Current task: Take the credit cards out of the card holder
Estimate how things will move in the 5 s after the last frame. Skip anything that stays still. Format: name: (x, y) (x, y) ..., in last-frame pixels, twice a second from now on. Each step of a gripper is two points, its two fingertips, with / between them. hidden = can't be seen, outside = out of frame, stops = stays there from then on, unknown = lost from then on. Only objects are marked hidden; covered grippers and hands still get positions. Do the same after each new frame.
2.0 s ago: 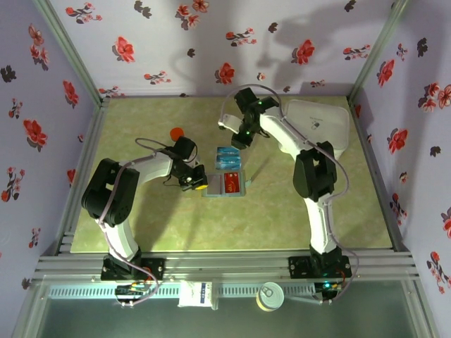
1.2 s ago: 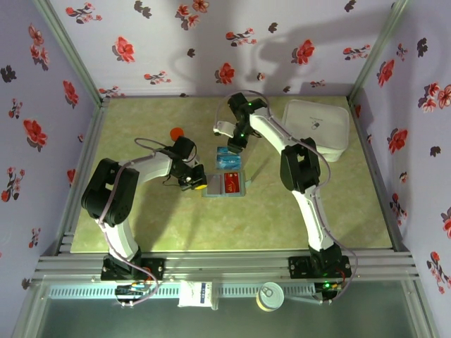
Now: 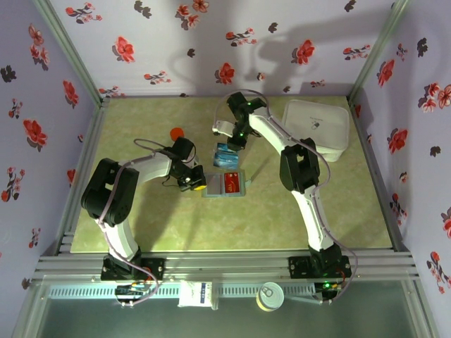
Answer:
blue credit card: (228, 149) (228, 148) (227, 148) (227, 147) (226, 146) (226, 150) (226, 141) (225, 148) (225, 156) (225, 159) (225, 160)
robot's right gripper: (231, 149)/(232, 146) (231, 148)/(232, 146) (231, 146)/(231, 146) (231, 145)/(231, 145) (230, 142)/(230, 142) (230, 148)/(230, 148) (230, 139)/(230, 139) (229, 149)/(229, 148) (228, 158)/(228, 158) (229, 162)/(229, 162) (230, 158)/(231, 154)

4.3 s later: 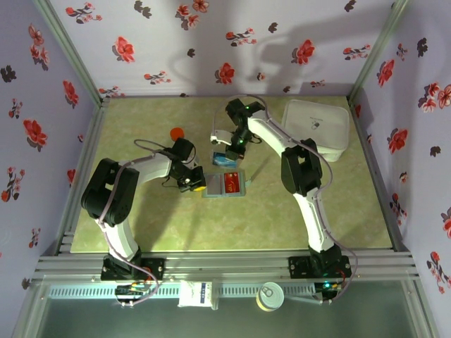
robot's left gripper: (204, 187)/(204, 187) (204, 188)/(204, 188) (204, 188)/(204, 188) (215, 182)/(215, 182) (223, 186)/(223, 186) (218, 185)/(218, 185) (214, 187)/(214, 187) (219, 179)/(219, 179) (221, 185)/(221, 185) stops
robot's right gripper: (228, 160)/(228, 159) (229, 162)/(229, 158) (230, 152)/(233, 147) (237, 169)/(242, 169) (237, 177)/(244, 180) (237, 181)/(240, 182) stops

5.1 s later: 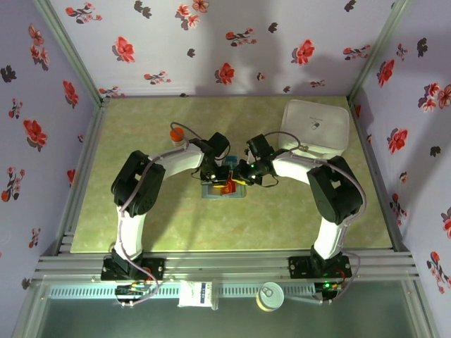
red VIP card: (228, 184) (228, 183) (230, 182) (233, 163) (233, 151) (230, 148) (228, 148) (230, 149) stops
robot's left gripper: (222, 186)/(222, 186) (222, 186)/(222, 186) (213, 178)/(213, 178) (204, 190)/(204, 190) (205, 191)/(205, 191) (204, 190)/(204, 190) (203, 190)/(203, 190) (203, 190)/(203, 190) (203, 190)/(203, 190) (203, 189)/(203, 189) (204, 184)/(204, 184)
robot's right gripper: (234, 179)/(238, 180) (233, 180)/(234, 180) (234, 177)/(235, 177) (238, 164)/(238, 164) (234, 147)/(235, 147) (227, 141)/(227, 141) (228, 145)/(228, 145) (232, 143)/(232, 143) (232, 146)/(234, 142) (234, 142)/(237, 138) (234, 159)/(238, 159)

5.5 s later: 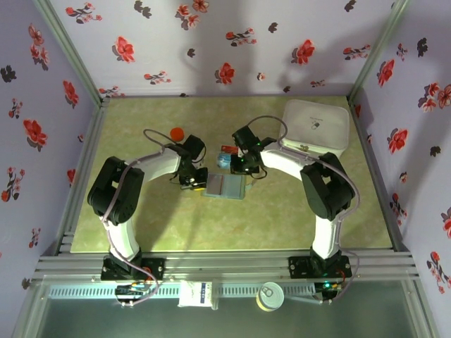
robot's left gripper: (203, 188)/(203, 188) (203, 190)/(203, 190) (202, 192)/(202, 192) (203, 189)/(203, 189) (203, 190)/(203, 190) (202, 190)/(202, 190) (202, 190)/(202, 190) (202, 190)/(202, 190) (200, 187)/(200, 187) (207, 179)/(211, 178) (208, 185)/(213, 183)
robot's right gripper: (234, 171)/(239, 171) (237, 165)/(241, 165) (228, 170)/(232, 171) (216, 182)/(220, 183) (214, 183)/(217, 184) (215, 184)/(219, 185) (217, 185)/(221, 186) (219, 185)/(223, 186) stops

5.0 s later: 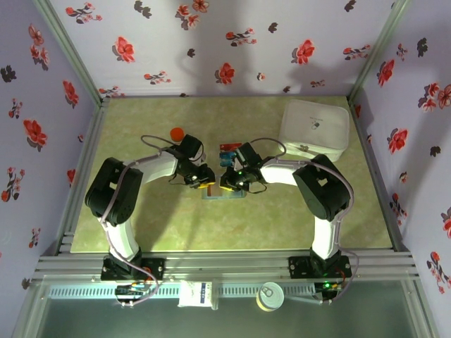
robot's left gripper: (208, 184)/(213, 182) (212, 183)/(214, 182) (215, 180)/(218, 178) (227, 178)/(234, 176) (229, 181)/(238, 177) (229, 181)/(238, 177) (216, 180)/(223, 177) (208, 186)/(210, 186) (207, 185)/(207, 185) stops
robot's right gripper: (222, 186)/(224, 187) (221, 186)/(224, 187) (228, 175)/(231, 177) (241, 176)/(245, 178) (246, 179)/(251, 181) (246, 177)/(252, 180) (233, 183)/(237, 184) (223, 186)/(226, 187) (220, 183)/(223, 184) stops

